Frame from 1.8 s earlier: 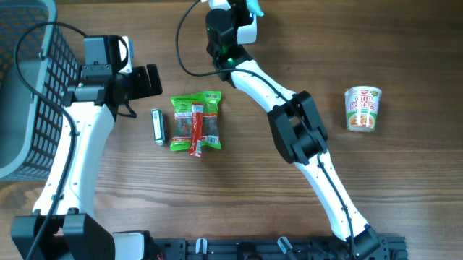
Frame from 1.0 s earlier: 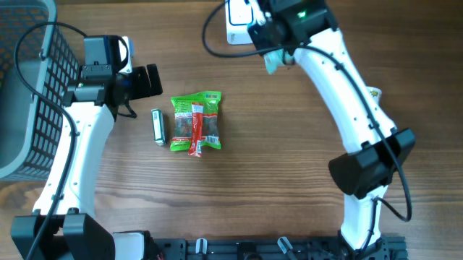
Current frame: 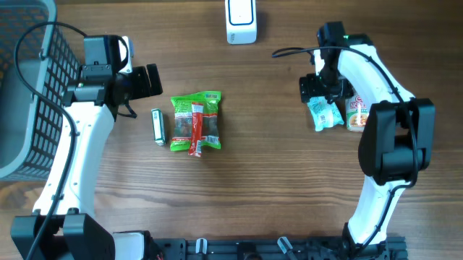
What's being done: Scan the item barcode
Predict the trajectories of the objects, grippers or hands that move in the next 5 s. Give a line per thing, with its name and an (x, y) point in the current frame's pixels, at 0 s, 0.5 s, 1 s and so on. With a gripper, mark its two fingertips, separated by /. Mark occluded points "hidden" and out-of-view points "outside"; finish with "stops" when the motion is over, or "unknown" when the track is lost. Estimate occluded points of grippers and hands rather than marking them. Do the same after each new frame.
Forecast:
red stick sachet: (196, 129) (196, 129) (196, 129) (196, 129) (196, 129) (196, 129) (196, 129) (196, 129) (196, 129) (202, 127) (235, 117)
robot's right gripper: (305, 100)/(333, 97) (305, 92)/(305, 92) (307, 111)/(311, 111) (284, 86)/(298, 87) (219, 96)/(245, 96) (195, 110)/(213, 110) (194, 108)/(208, 109) (193, 111)/(205, 111) (193, 113)/(202, 114) (200, 115)/(200, 115) (245, 93)/(245, 94)

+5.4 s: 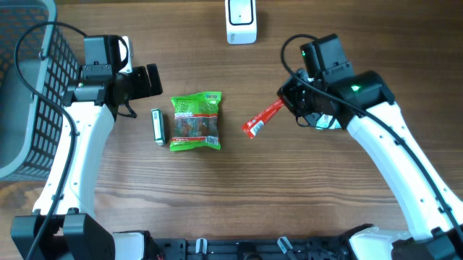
red stick sachet: (265, 116) (257, 127) (252, 140) (255, 144) (254, 146) (252, 146) (250, 147) (261, 128) stops
robot's right gripper: (283, 99)/(283, 100) (274, 122)/(274, 122) (271, 110)/(281, 141) (263, 116)/(297, 107) (267, 135)/(273, 114) (276, 145)/(280, 131) (270, 140)/(271, 139) (281, 131)/(282, 131) (277, 137)/(286, 131) (271, 134)/(276, 126) (273, 135)/(275, 133)

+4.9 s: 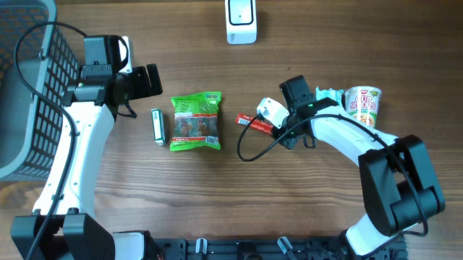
red stick sachet: (260, 126) (257, 126) (258, 126) (258, 125) (258, 124) (267, 113) (277, 77) (279, 22) hidden (251, 6) (252, 10)
robot's right gripper: (275, 135)/(278, 130) (267, 138)/(271, 132) (262, 127)/(272, 115) (267, 139)/(276, 130) (270, 138)/(277, 132) (281, 130)/(282, 130) (289, 92)/(290, 92) (290, 43)/(291, 43) (271, 6)/(271, 6) (261, 17)/(261, 16) (264, 21)/(264, 21)

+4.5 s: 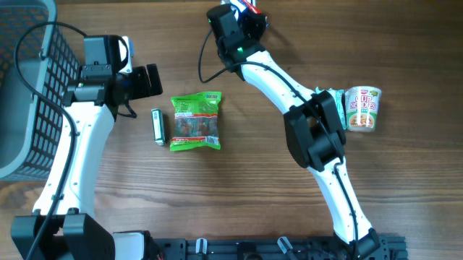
red stick sachet: (251, 6) (252, 10) (253, 14) (252, 19) (248, 19) hidden hidden hidden (329, 104) stops
robot's right gripper: (261, 17)/(261, 16) (264, 21)/(264, 21) (267, 28)/(267, 28) (263, 38)/(263, 38) (261, 34)/(261, 33) (258, 31)/(258, 31) (282, 37)/(282, 37) (339, 95)/(339, 95) (336, 117)/(343, 116) (326, 115)/(350, 113) (250, 83)/(273, 83)

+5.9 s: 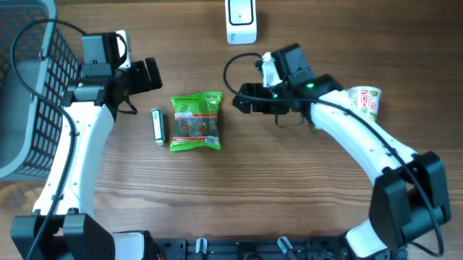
robot's left gripper: (121, 78)/(157, 71) (193, 113)/(193, 113) (189, 120)/(189, 120) (185, 120)/(185, 120) (184, 118)/(184, 118) (191, 107)/(191, 107) (193, 112)/(193, 112) (190, 111)/(192, 111) (164, 117)/(185, 109) (174, 115)/(189, 109) (189, 113)/(191, 113)
robot's right gripper: (234, 103)/(256, 104) (243, 107)/(243, 107) (217, 126)/(217, 126) (215, 136)/(215, 136) (216, 116)/(216, 116) (207, 129)/(207, 129) (215, 144)/(215, 144) (214, 132)/(216, 132) (215, 129)/(221, 128) stops

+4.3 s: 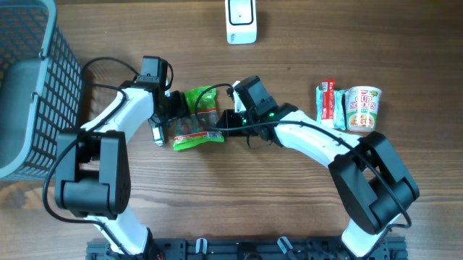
green snack bag: (197, 118) (199, 117) (200, 115) (201, 114) (205, 114) (216, 121) (216, 121) (217, 121) (218, 120) (217, 118) (212, 110)
robot's left gripper: (168, 118)/(188, 111) (181, 114)/(194, 110) (190, 113)/(190, 113) (190, 101)/(190, 101) (200, 110)/(200, 109) (197, 117)/(209, 113) (192, 115)/(213, 108) (201, 117)/(219, 112) (207, 115)/(217, 113) (207, 113)/(207, 113) (198, 97)/(198, 97)
robot's right gripper: (218, 126)/(224, 126) (217, 123)/(222, 123) (212, 126)/(221, 126) (227, 115)/(237, 117) (227, 117)/(238, 117) (220, 127)/(224, 127) (223, 128)/(223, 128) (233, 128)/(233, 128) (236, 133)/(236, 133) (231, 129)/(238, 131) (233, 121)/(240, 124)

